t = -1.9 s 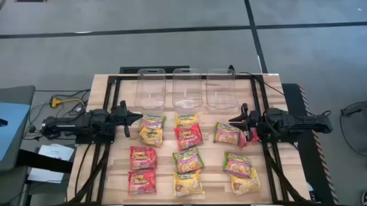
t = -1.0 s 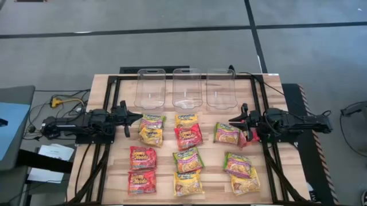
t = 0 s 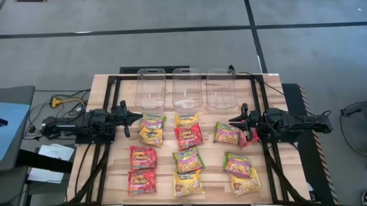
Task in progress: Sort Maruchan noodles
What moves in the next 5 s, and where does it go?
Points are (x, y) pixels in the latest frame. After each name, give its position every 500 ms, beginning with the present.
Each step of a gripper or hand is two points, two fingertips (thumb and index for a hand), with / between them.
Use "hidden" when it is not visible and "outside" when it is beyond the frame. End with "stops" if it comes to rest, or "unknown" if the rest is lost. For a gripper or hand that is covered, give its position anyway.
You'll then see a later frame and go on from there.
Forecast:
robot's left gripper: (143, 116)/(143, 116) (143, 116)/(143, 116) (143, 116)/(143, 116) (143, 116)/(143, 116) (143, 116)/(143, 116) (143, 115)/(143, 115) (140, 107)/(140, 107) stops
robot's right gripper: (229, 124)/(228, 121) (229, 124)/(228, 121) (229, 124)/(228, 121) (229, 124)/(228, 121) (229, 124)/(228, 121) (229, 124)/(228, 120) (231, 121)/(230, 118) (247, 108)/(246, 105) (264, 98)/(263, 94) (259, 91)/(258, 84) (248, 82)/(248, 72)

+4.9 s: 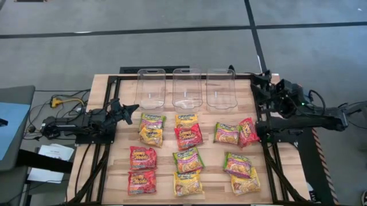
red noodle packet: (188, 137) (188, 137) (188, 137) (188, 137) (188, 137) (188, 137) (189, 137) (189, 137) (189, 136) (188, 133) (184, 121)
robot's right gripper: (250, 85)/(250, 74) (233, 86)/(232, 74) (197, 104)/(197, 93) (185, 116)/(186, 106) (183, 128)/(183, 119) (187, 134)/(187, 126) (188, 135)/(188, 127) (189, 135)/(189, 129) (190, 133)/(190, 132) (188, 132)/(188, 132) (185, 120)/(185, 120)

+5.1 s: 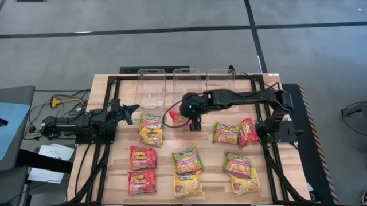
red noodle packet: (183, 118) (183, 90) (186, 67) (185, 68) (185, 70) (186, 73) (186, 77) (186, 78) stops
human hand: outside outside (209, 202)/(213, 197) (208, 196)/(211, 190) (207, 193)/(209, 186) (205, 192)/(207, 186) (204, 192)/(206, 186) (204, 191)/(205, 185) (204, 189)/(205, 184) (202, 192)/(202, 185) (196, 201)/(197, 196)
robot's right gripper: (184, 115)/(184, 115) (185, 88)/(185, 87) (188, 64)/(189, 64) (189, 59)/(189, 59) (185, 69)/(185, 69) (187, 71)/(187, 71) (185, 75)/(185, 74) (185, 75)/(185, 74) (186, 76)/(186, 74) (184, 73)/(185, 69) (176, 66)/(176, 62)

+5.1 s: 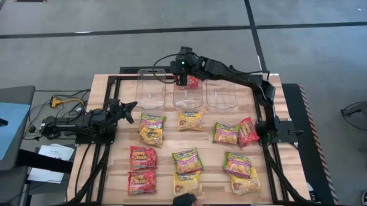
robot's left gripper: (137, 102)/(137, 102) (129, 90)/(131, 92) (109, 82)/(110, 87) (128, 87)/(130, 92) (142, 99)/(143, 104) (147, 110)/(148, 116) (151, 118)/(151, 123) (150, 125)/(149, 130) (150, 128)/(149, 133) (149, 129)/(149, 134) (149, 132)/(149, 132)
robot's right gripper: (175, 66)/(175, 61) (174, 69)/(175, 64) (169, 80)/(170, 75) (172, 85)/(174, 80) (175, 94)/(178, 89) (175, 101)/(178, 96) stops

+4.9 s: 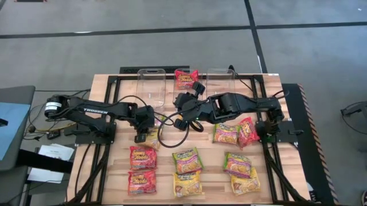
yellow noodle packet: (150, 138) (152, 134) (155, 130) (157, 123) (159, 105) (155, 84) (153, 76) (153, 77) stops
robot's left gripper: (149, 132)/(149, 132) (151, 132)/(151, 132) (153, 124)/(153, 124) (154, 118)/(154, 118) (156, 102)/(156, 102) (150, 77)/(150, 77) (149, 68)/(149, 68) (152, 69)/(152, 69) (152, 71)/(152, 71) (150, 70)/(151, 71) (149, 67)/(151, 69)
robot's right gripper: (174, 103)/(176, 98) (174, 103)/(176, 98) (174, 103)/(176, 98) (174, 103)/(177, 98) (174, 103)/(177, 98) (175, 94)/(178, 89) (182, 72)/(184, 68) (189, 60)/(191, 55) (191, 56)/(194, 51) (192, 56)/(194, 51) (194, 53)/(196, 48)

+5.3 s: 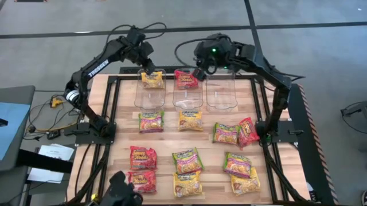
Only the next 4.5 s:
green and pink noodle packet: (227, 134) (227, 134) (227, 134) (227, 134) (227, 134) (227, 134) (229, 136) (225, 136) (219, 129) (213, 109)
robot's right gripper: (193, 59)/(196, 54) (204, 89)/(207, 85) (207, 125)/(210, 121) (217, 141)/(223, 133) (223, 141)/(227, 133) (223, 141)/(228, 134) (223, 141)/(226, 137) (223, 139)/(223, 139) (218, 136)/(218, 135) (212, 109)/(212, 109)

